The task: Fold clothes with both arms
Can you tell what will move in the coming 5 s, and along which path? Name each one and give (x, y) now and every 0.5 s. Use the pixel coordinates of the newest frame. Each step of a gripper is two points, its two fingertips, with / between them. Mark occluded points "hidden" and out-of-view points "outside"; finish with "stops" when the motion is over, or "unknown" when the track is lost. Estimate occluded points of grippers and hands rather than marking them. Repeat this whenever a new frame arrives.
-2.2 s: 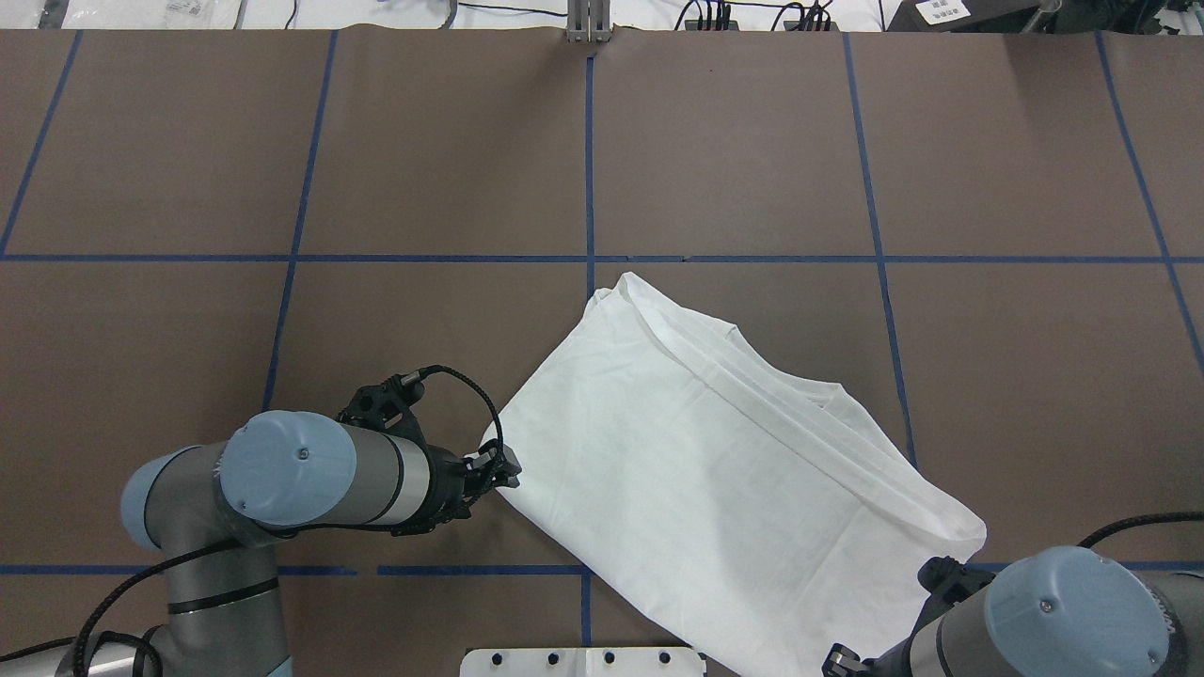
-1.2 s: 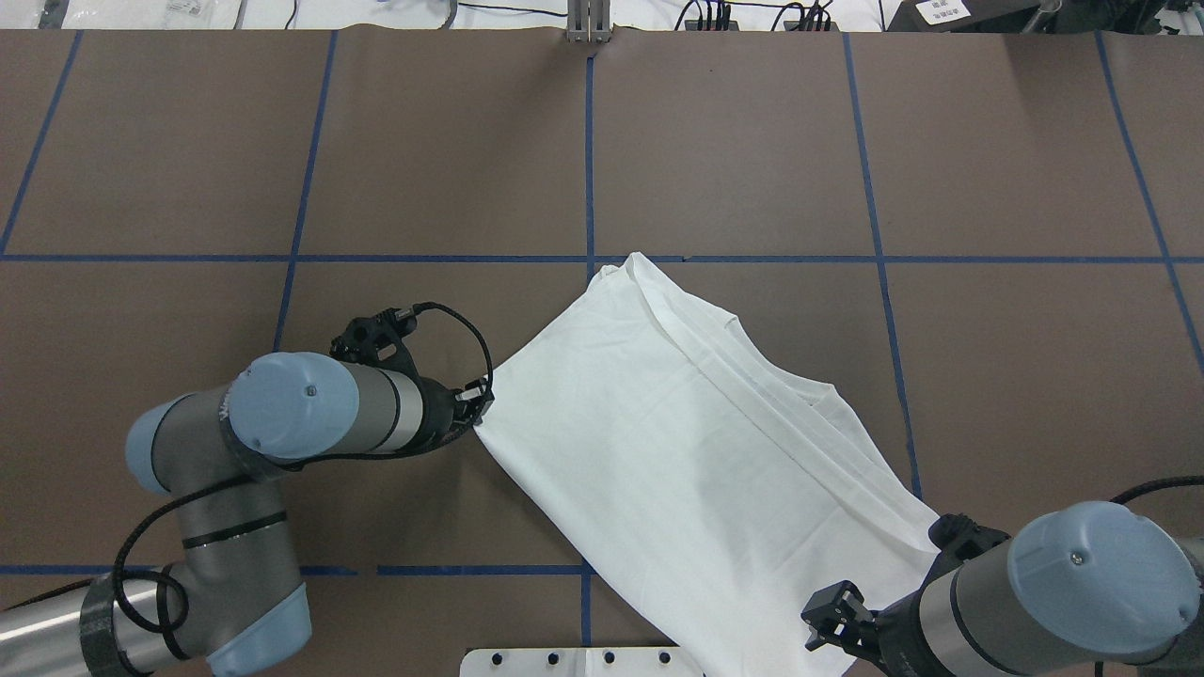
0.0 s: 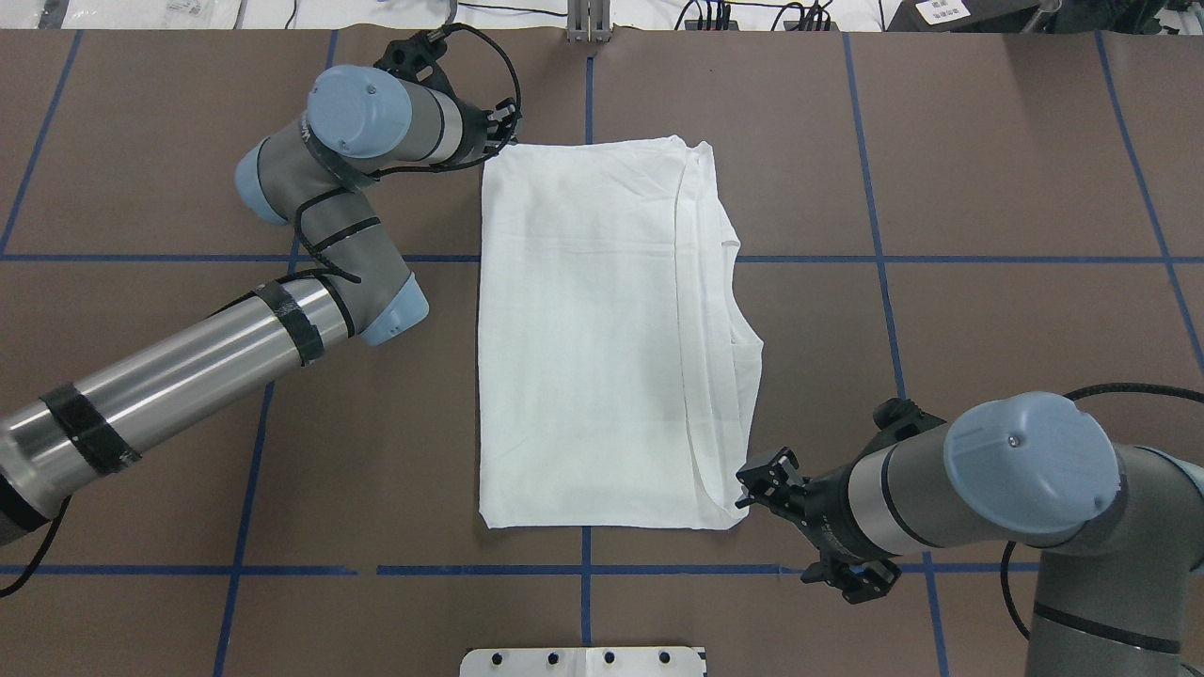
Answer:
robot's left gripper: (502, 147)/(509, 143) (481, 178)/(514, 159) (468, 190)/(501, 170) stops
robot's right gripper: (746, 508)/(807, 576) (715, 480)/(782, 529) (694, 510)/(772, 516) (700, 513)/(774, 503) (711, 499)/(783, 484) (727, 462)/(798, 443) (757, 433)/(828, 413) (764, 437)/(842, 433) (696, 433)/(763, 476) (691, 451)/(736, 515) (697, 463)/(736, 529)

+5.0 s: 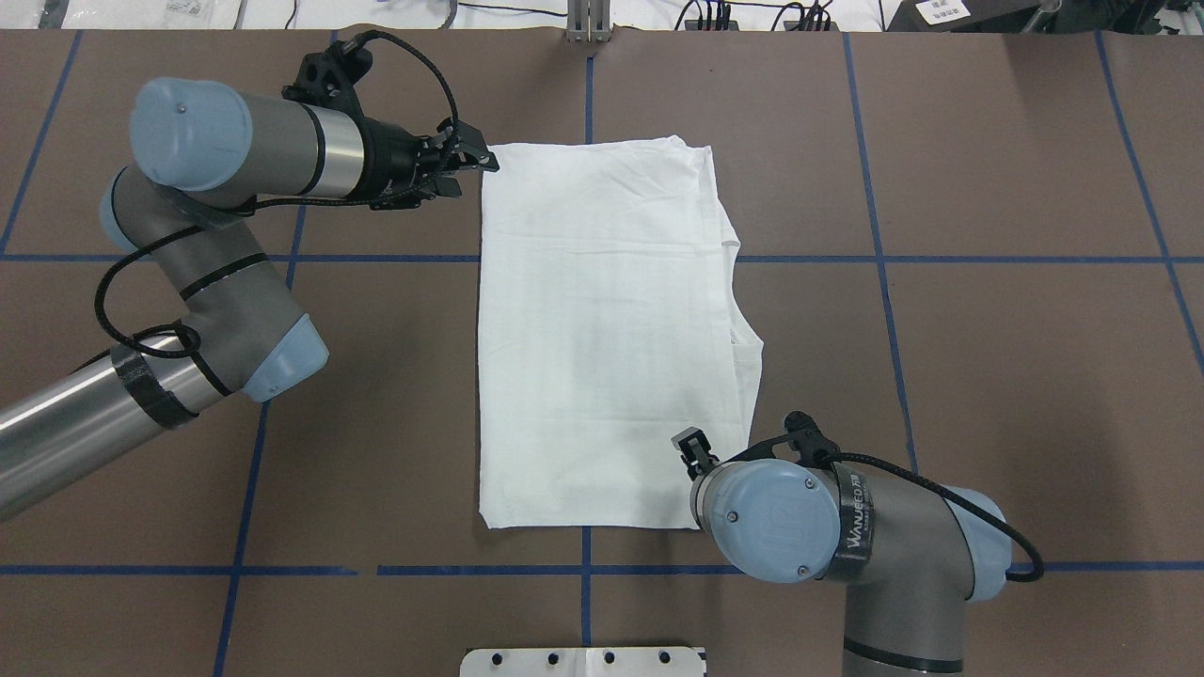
robot's left gripper: (461, 189)/(496, 166) (462, 190)/(497, 167) (462, 190)/(497, 167) (462, 189)/(497, 166) (459, 190)/(494, 167) (453, 195)/(488, 171) (450, 283)/(483, 256) (459, 472)/(498, 446) (461, 544)/(502, 519) (463, 549)/(501, 527) (483, 535)/(489, 531)
robot's right gripper: (697, 463)/(737, 529) (704, 466)/(741, 527) (709, 470)/(744, 527) (714, 478)/(738, 518) (717, 478)/(733, 504) (720, 485)/(723, 491) stops

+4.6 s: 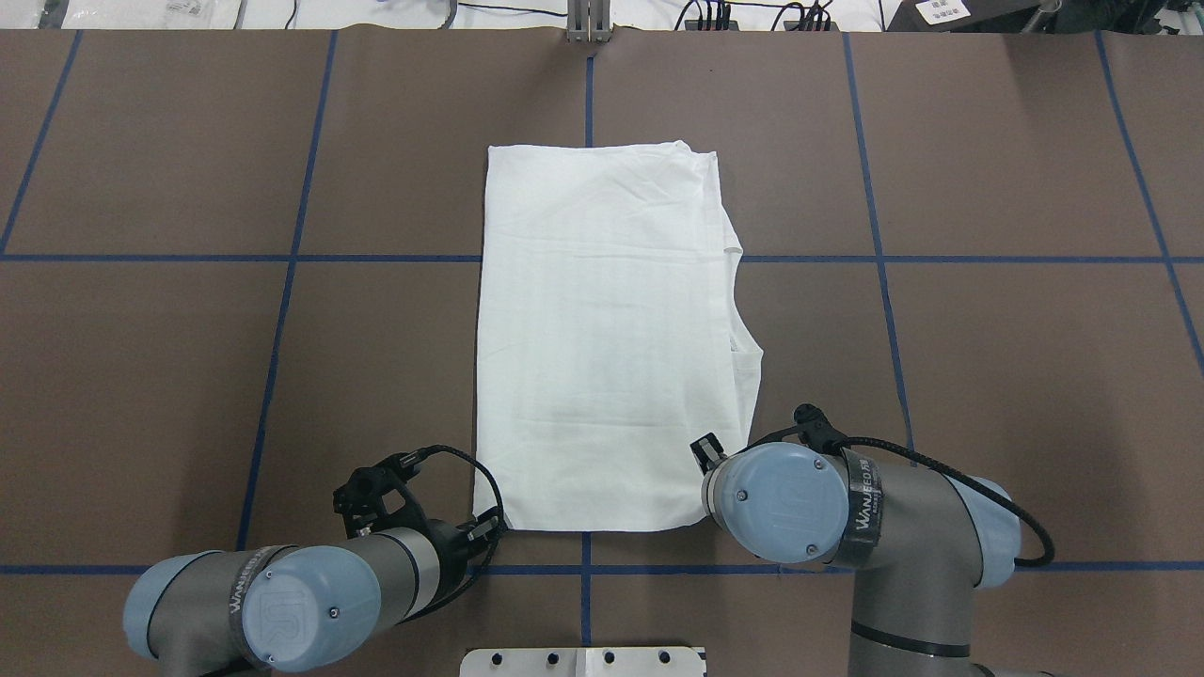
white shirt: (611, 338) (611, 338) (613, 338) (618, 356) (624, 403) (627, 427) (629, 387) (629, 355) (626, 348) stops
robot's left gripper: (464, 547)/(500, 526) (486, 532)/(488, 531) (504, 521)/(504, 520) (502, 536)/(502, 536) (492, 616)/(493, 615) (501, 526)/(501, 525) (516, 353)/(517, 353) (515, 271)/(515, 271) (472, 211)/(499, 196) (389, 187)/(454, 169) (177, 164)/(245, 176)
robot's right gripper: (721, 489)/(725, 495) (721, 489)/(725, 495) (721, 488)/(725, 494) (727, 501)/(731, 508) (755, 549)/(760, 556) (772, 477)/(778, 485) (743, 328)/(748, 334) (710, 260)/(714, 265) (724, 199)/(748, 218) (852, 158)/(918, 183) (1066, 159)/(1139, 172)

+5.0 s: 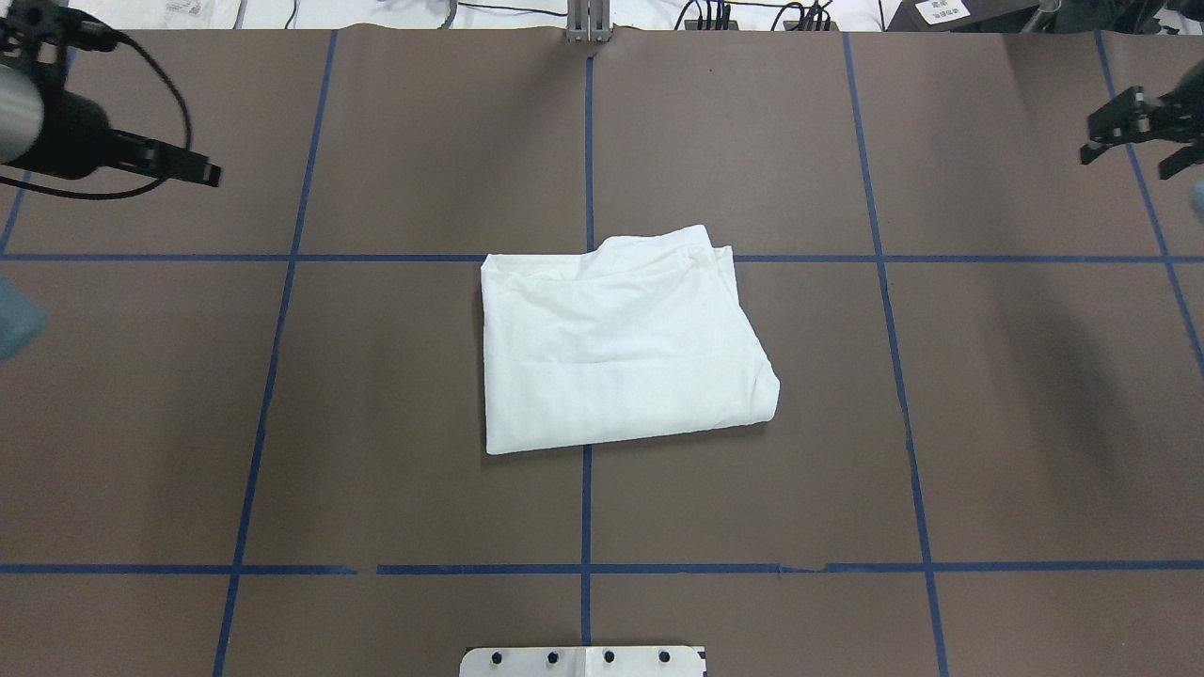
robot's left gripper: (152, 161)/(220, 177) outside outside outside outside outside outside outside outside outside outside
robot's right gripper: (1089, 160)/(1162, 173) outside outside outside outside outside outside outside outside outside outside

